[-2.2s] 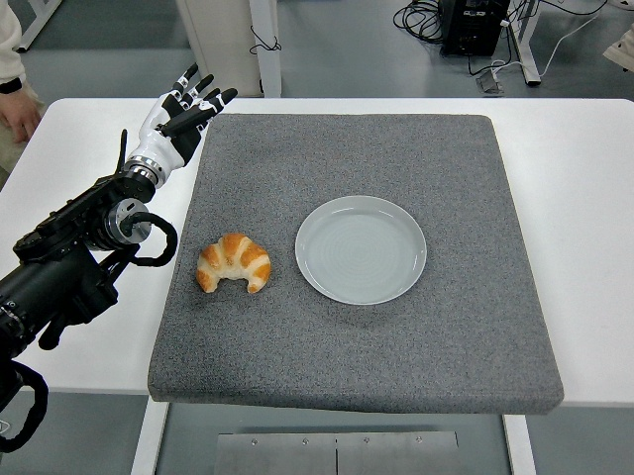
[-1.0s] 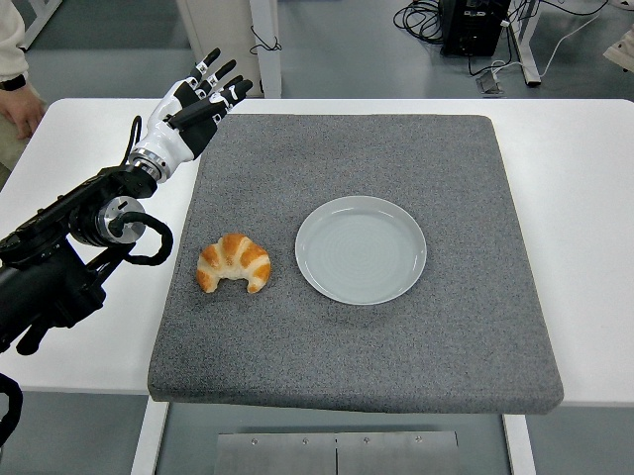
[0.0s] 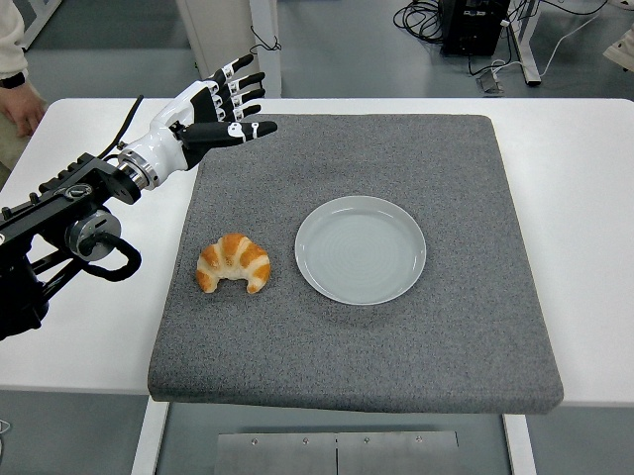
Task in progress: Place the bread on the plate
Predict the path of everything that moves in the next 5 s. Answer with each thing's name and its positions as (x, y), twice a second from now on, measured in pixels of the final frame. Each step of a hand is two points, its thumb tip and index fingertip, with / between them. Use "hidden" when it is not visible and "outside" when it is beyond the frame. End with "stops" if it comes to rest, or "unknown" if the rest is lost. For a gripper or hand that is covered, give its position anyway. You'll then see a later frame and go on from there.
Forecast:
croissant: (234, 260) (234, 260) (234, 260) (234, 260) (234, 260) (234, 260) (234, 260) (233, 253) (221, 220) (206, 170) (210, 99)
black and white robot hand: (276, 127)/(252, 57) (273, 202)/(270, 109) (254, 254)/(270, 159) (238, 286)/(263, 196) (233, 292)/(257, 205) (240, 288)/(260, 203) (247, 285)/(263, 211) (244, 274)/(261, 230) (231, 238)/(248, 203) (217, 189)/(235, 152) (222, 122)/(244, 83)

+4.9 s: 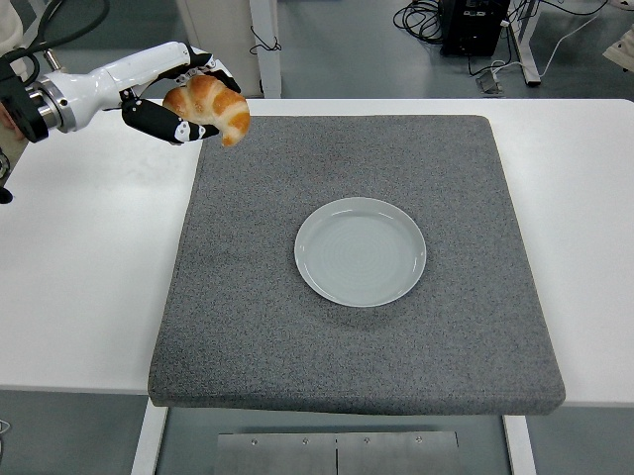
croissant: (207, 108) (223, 69) (280, 75) (352, 97) (397, 135) (404, 173) (398, 208) (386, 236) (375, 245) (367, 245) (365, 243)
black and white robot hand: (219, 130)/(240, 91) (236, 94)/(260, 54) (289, 101)/(319, 60) (357, 123)/(393, 85) (398, 159)/(436, 126) (403, 195)/(440, 167) (397, 228)/(431, 203) (385, 254)/(417, 231) (374, 263)/(404, 240) (368, 262)/(396, 238) (367, 261)/(393, 236)

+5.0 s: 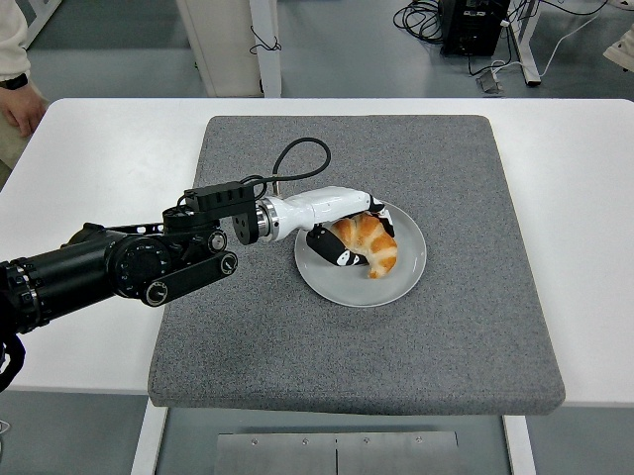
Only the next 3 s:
croissant: (365, 243) (358, 233) stops
black and white robot hand: (367, 261)/(393, 236) (361, 259)/(408, 190) (363, 230)/(408, 146) (370, 117)/(372, 19) (324, 72)/(289, 2) (282, 64)/(246, 12) (257, 66)/(223, 28)

